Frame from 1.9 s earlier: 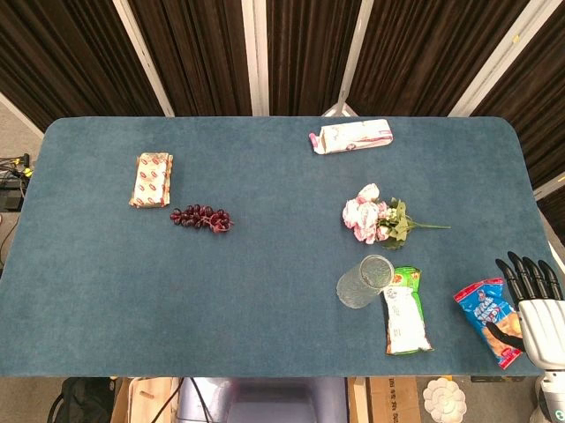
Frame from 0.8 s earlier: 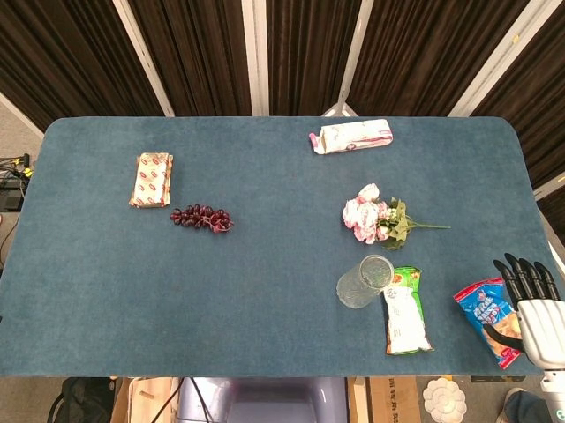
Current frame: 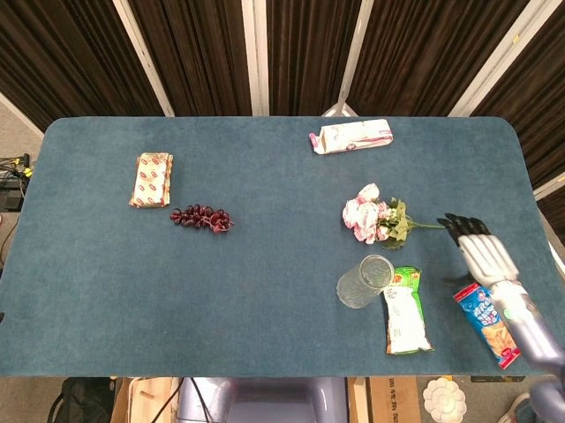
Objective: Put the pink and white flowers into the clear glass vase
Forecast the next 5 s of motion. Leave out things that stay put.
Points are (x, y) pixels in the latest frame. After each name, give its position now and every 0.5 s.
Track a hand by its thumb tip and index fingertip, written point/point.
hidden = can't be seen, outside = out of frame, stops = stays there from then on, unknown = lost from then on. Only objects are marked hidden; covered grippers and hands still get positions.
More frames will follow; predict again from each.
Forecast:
pink and white flower bouquet: (380, 219) (380, 219) (380, 219) (380, 220) (382, 221) (406, 199) (461, 165) (479, 148) (465, 137) (439, 159) (424, 164)
right robot hand: (444, 280)/(439, 220) (403, 256)/(395, 201) (388, 245)/(381, 196) (383, 239)/(379, 201) (381, 235)/(380, 204) (404, 214)/(406, 187) (456, 184)/(457, 161) (469, 172)/(465, 147) (450, 158)/(430, 137) (426, 180)/(401, 160) (408, 181)/(388, 161)

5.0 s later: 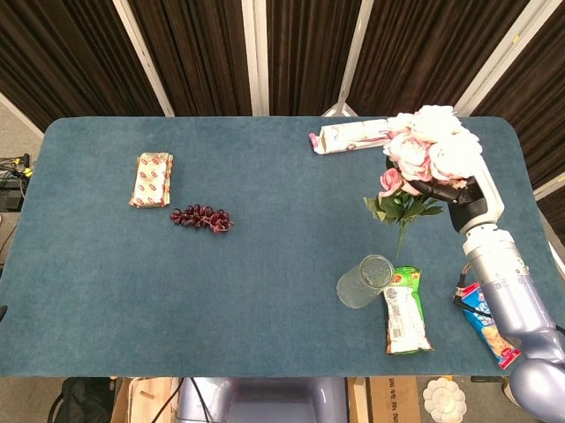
pink and white flower bouquet: (424, 164) (421, 179) (413, 191) (411, 201) (418, 211) (405, 230) (388, 233) (383, 237) (401, 242) (397, 249) (397, 249)
right robot hand: (408, 181)/(388, 161) (404, 192)/(386, 173) (397, 204)/(380, 185) (398, 212)/(380, 193) (403, 221)/(384, 201) (393, 241)/(376, 221) (374, 249)/(359, 216) (373, 266)/(375, 226) (418, 279)/(428, 222) (466, 300)/(463, 235) (499, 316)/(509, 251)

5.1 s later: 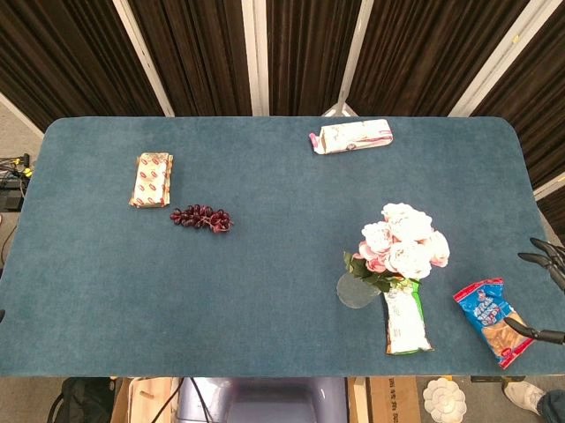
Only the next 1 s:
right robot hand: (505, 319)/(518, 255) (498, 336)/(500, 272) (494, 338)/(494, 274)

